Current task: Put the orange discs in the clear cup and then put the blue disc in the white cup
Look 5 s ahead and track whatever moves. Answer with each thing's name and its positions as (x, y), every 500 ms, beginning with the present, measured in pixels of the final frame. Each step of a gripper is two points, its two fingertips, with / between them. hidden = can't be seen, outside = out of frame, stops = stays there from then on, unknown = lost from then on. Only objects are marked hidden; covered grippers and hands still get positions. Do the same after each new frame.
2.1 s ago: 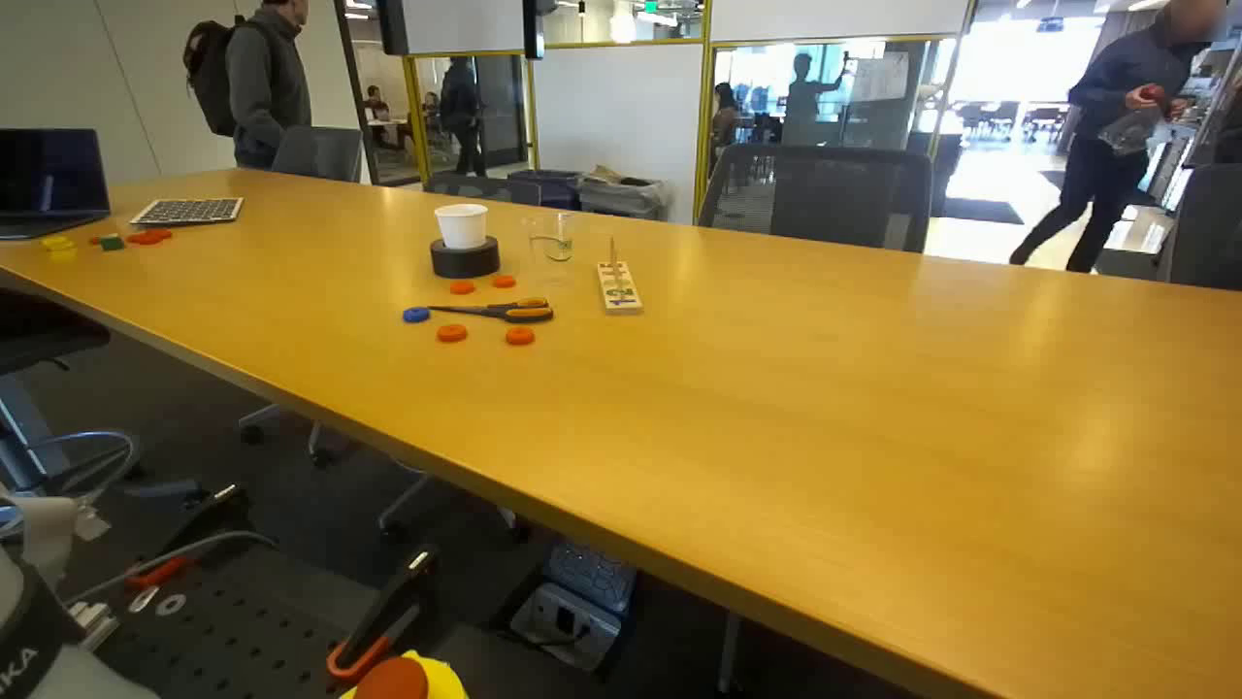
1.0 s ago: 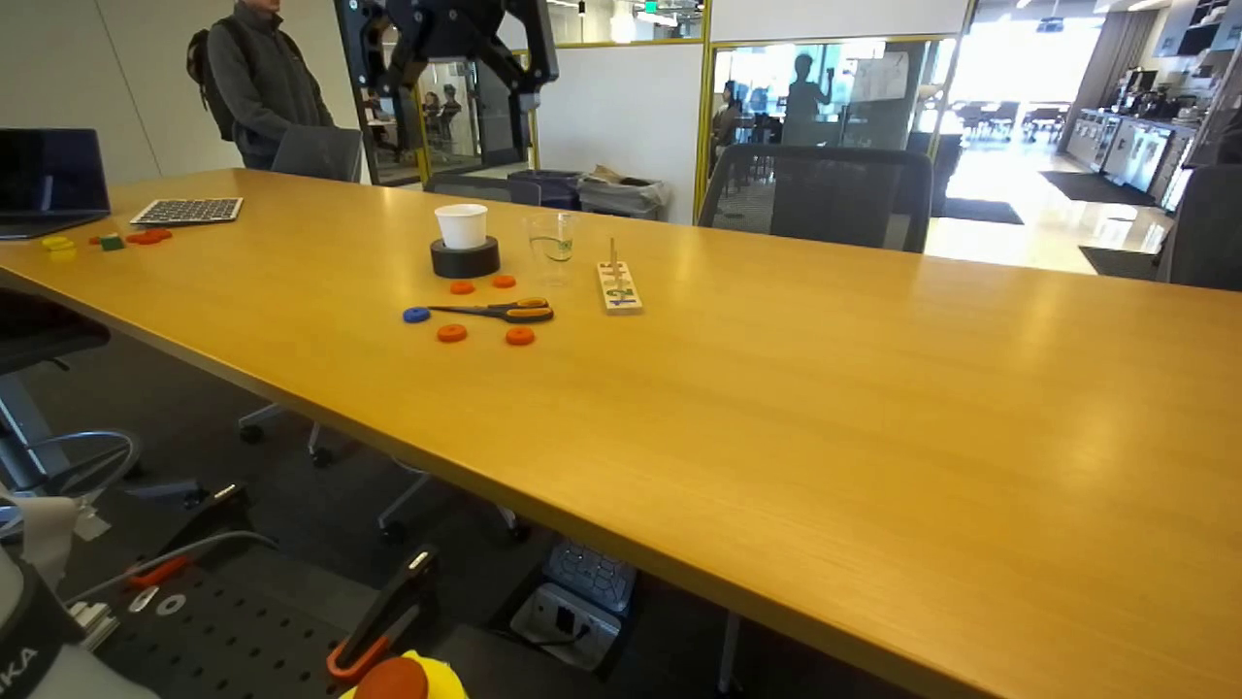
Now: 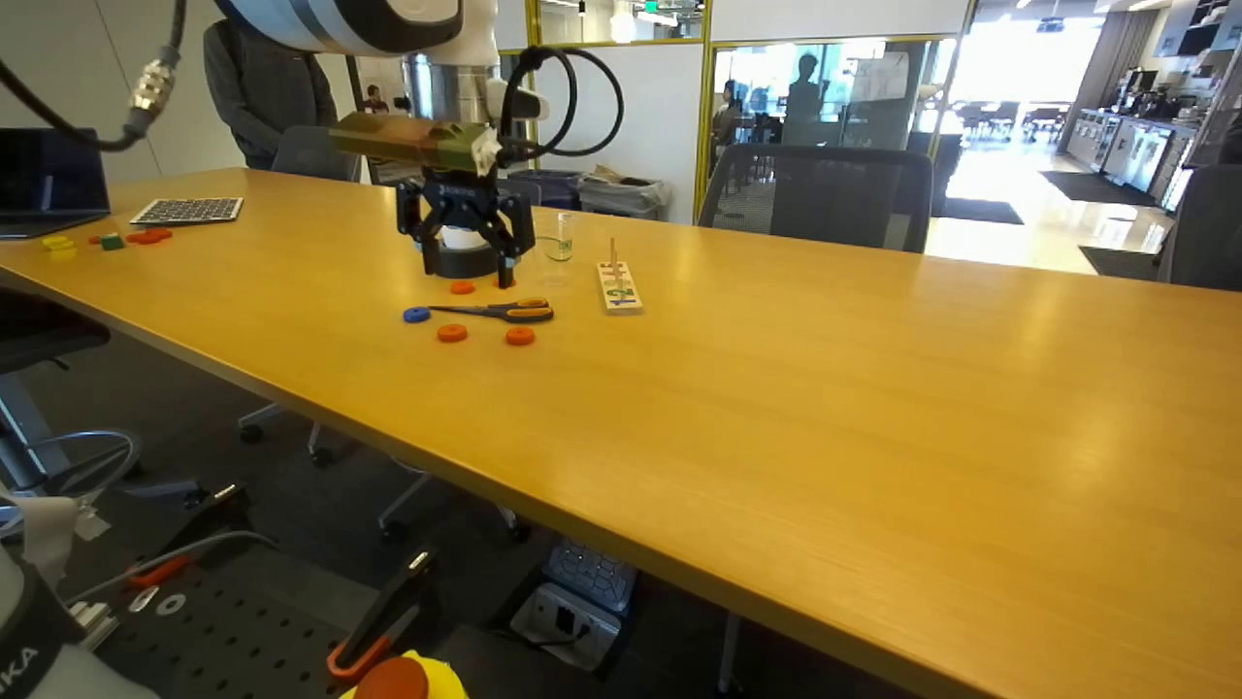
orange disc: (520, 336) (520, 336) (520, 336) (520, 336) (520, 336) (520, 336) (526, 332) (538, 301) (542, 240) (546, 183) (555, 198)
gripper: (505, 285)/(437, 274) (504, 308)/(441, 293) (523, 325)/(468, 311) (536, 341)/(485, 326) (545, 340)/(496, 325) (545, 342)/(499, 328) (537, 343)/(514, 336) (553, 305)/(530, 300) (569, 193)/(545, 191) (560, 190)/(537, 187) (569, 204)/(546, 202)

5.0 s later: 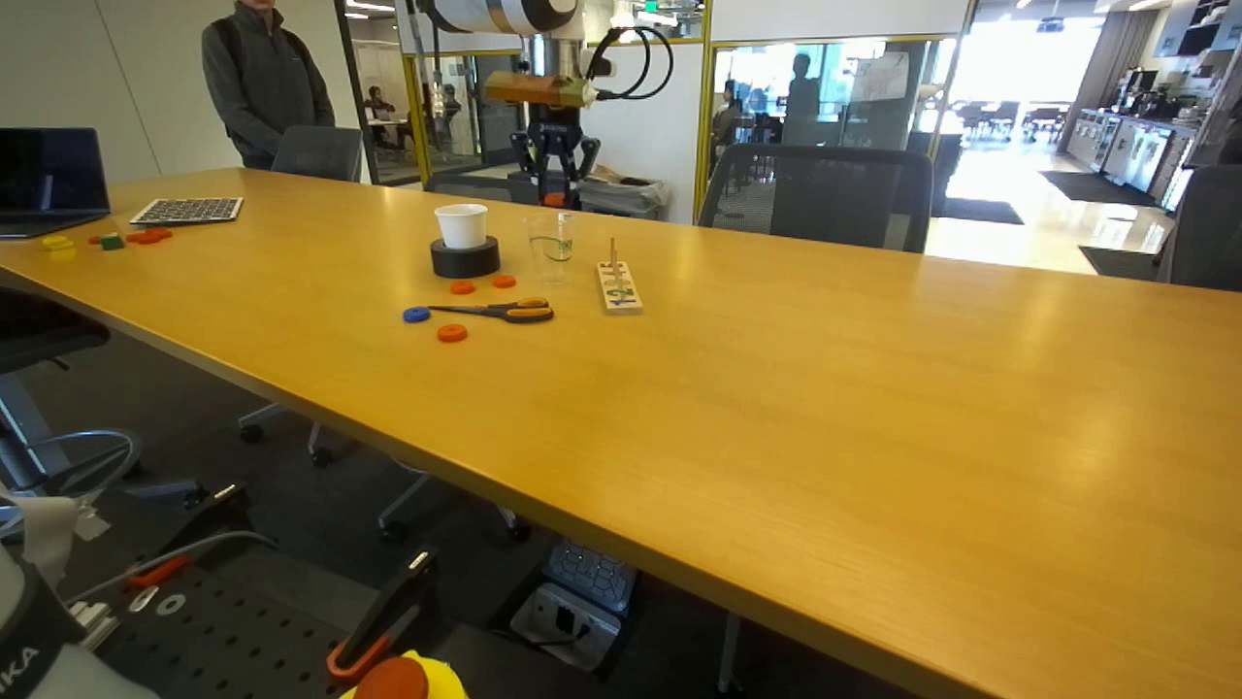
orange disc: (555, 198) (558, 224) (560, 274) stops
gripper: (569, 204)/(546, 202) (567, 206)/(544, 203) (572, 204)/(524, 197) (553, 189)/(503, 182) (511, 202)/(473, 192) (512, 251)/(486, 239) (521, 274)/(500, 259) (513, 277)/(491, 262) (511, 284)/(489, 269) (514, 290)/(492, 275) (515, 291)/(502, 282)

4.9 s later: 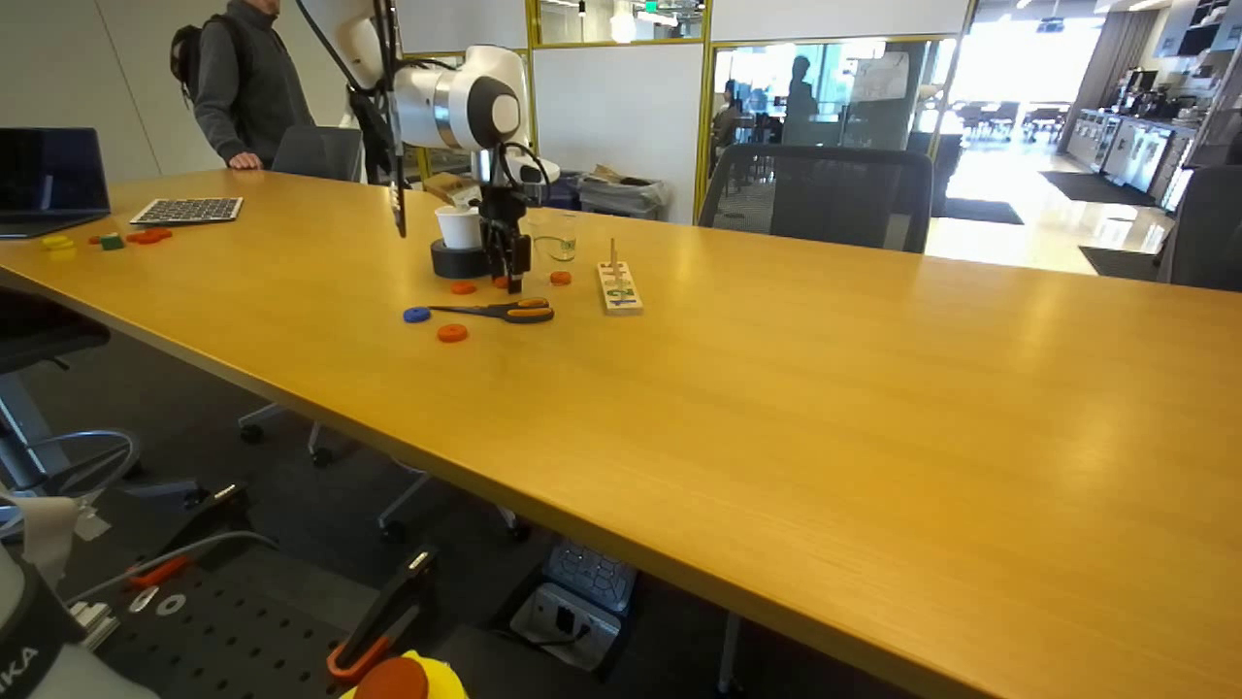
orange disc: (505, 282) (510, 249) (516, 217) (523, 188) (543, 218) (553, 267) stops
gripper: (516, 293)/(500, 282) (514, 287)/(503, 280) (506, 224)/(488, 219) (537, 193)/(518, 191) (554, 218)/(534, 217) (564, 215)/(533, 213) (542, 197)/(496, 194) (462, 209)/(412, 207) (471, 259)/(424, 254) (488, 283)/(443, 275) (490, 286)/(445, 278)

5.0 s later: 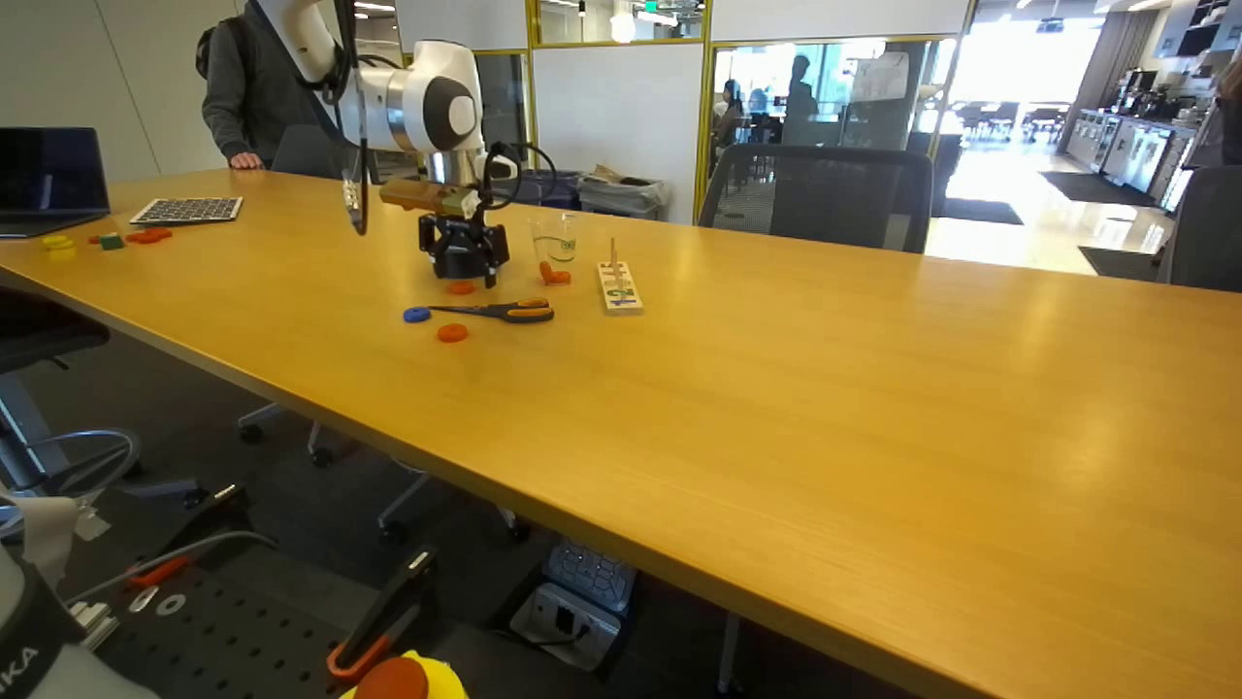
orange disc: (462, 287) (462, 287) (463, 286) (474, 239) (508, 188) (536, 199) (551, 226) (554, 260) (555, 272) stops
gripper: (490, 286)/(445, 278) (486, 291)/(449, 285) (479, 292)/(459, 288) (485, 247)/(463, 245) (526, 179)/(503, 178) (552, 205)/(529, 205) (566, 217)/(544, 216) (575, 199)/(529, 198) (532, 184)/(479, 185) (476, 238)/(421, 236) (463, 296)/(412, 286)

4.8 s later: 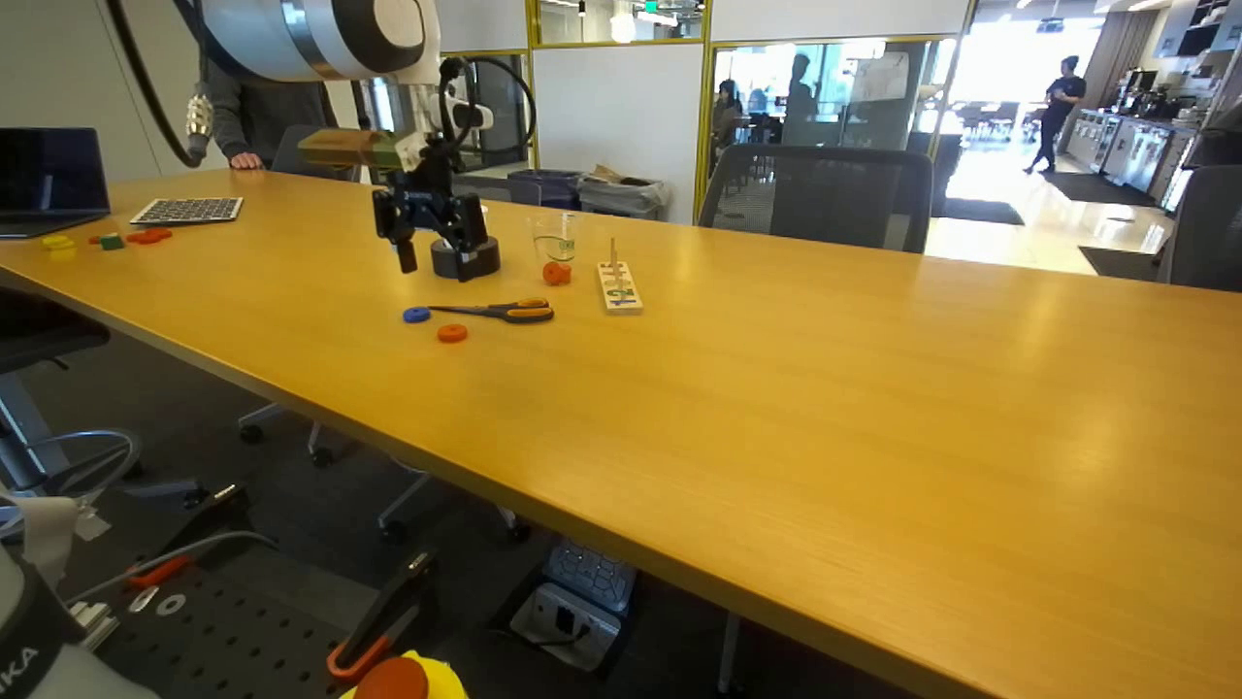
orange disc: (452, 332) (452, 332) (452, 332) (452, 332) (452, 332) (452, 332) (461, 323) (490, 287) (540, 212) (551, 218) (552, 240)
gripper: (466, 279)/(413, 272) (469, 313)/(420, 300) (482, 335)/(435, 320) (487, 332)/(440, 318) (483, 336)/(437, 321) (478, 339)/(434, 324) (468, 337)/(447, 329) (506, 293)/(485, 288) (554, 217)/(533, 214) (568, 217)/(547, 215) (572, 215)/(551, 213)

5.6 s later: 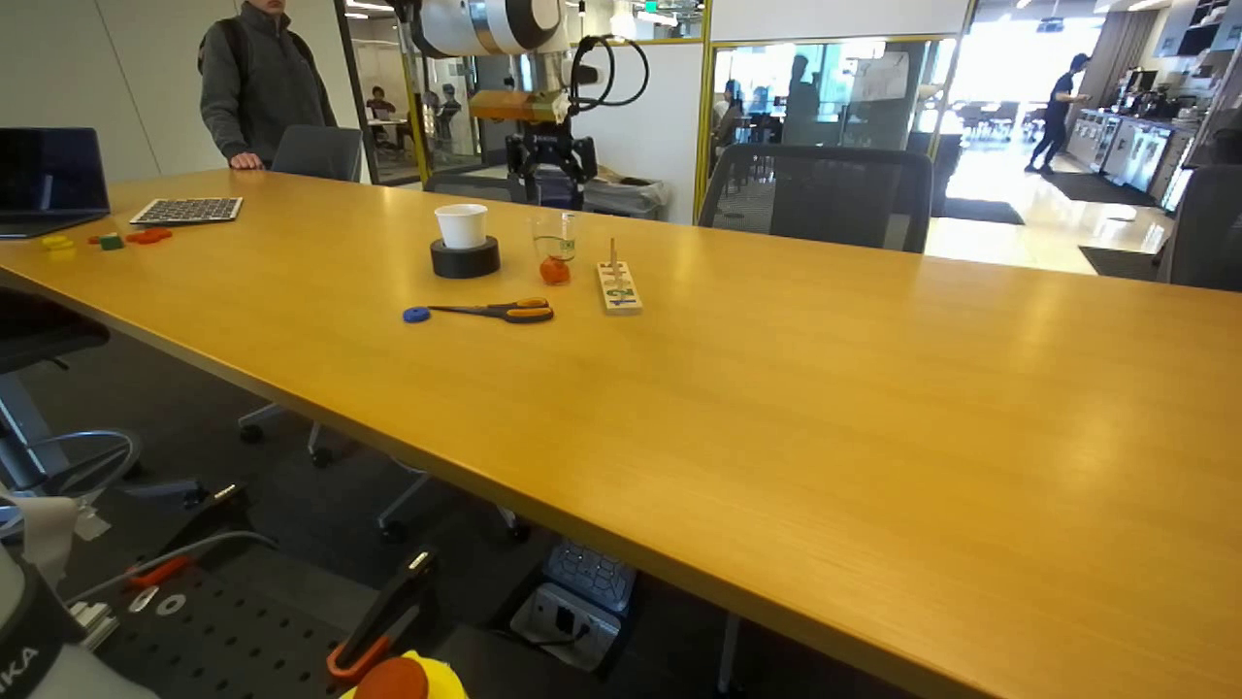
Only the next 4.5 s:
blue disc: (415, 315) (415, 315) (415, 315) (415, 315) (415, 315) (415, 315) (415, 315) (415, 315) (424, 315) (452, 283)
gripper: (578, 206)/(535, 202) (526, 200)/(477, 196) (460, 245)/(410, 239) (448, 289)/(401, 278) (447, 304)/(401, 292) (439, 314)/(393, 303) (437, 318)/(391, 307) (439, 318)/(394, 307) (438, 320)/(416, 314) (465, 301)/(444, 299)

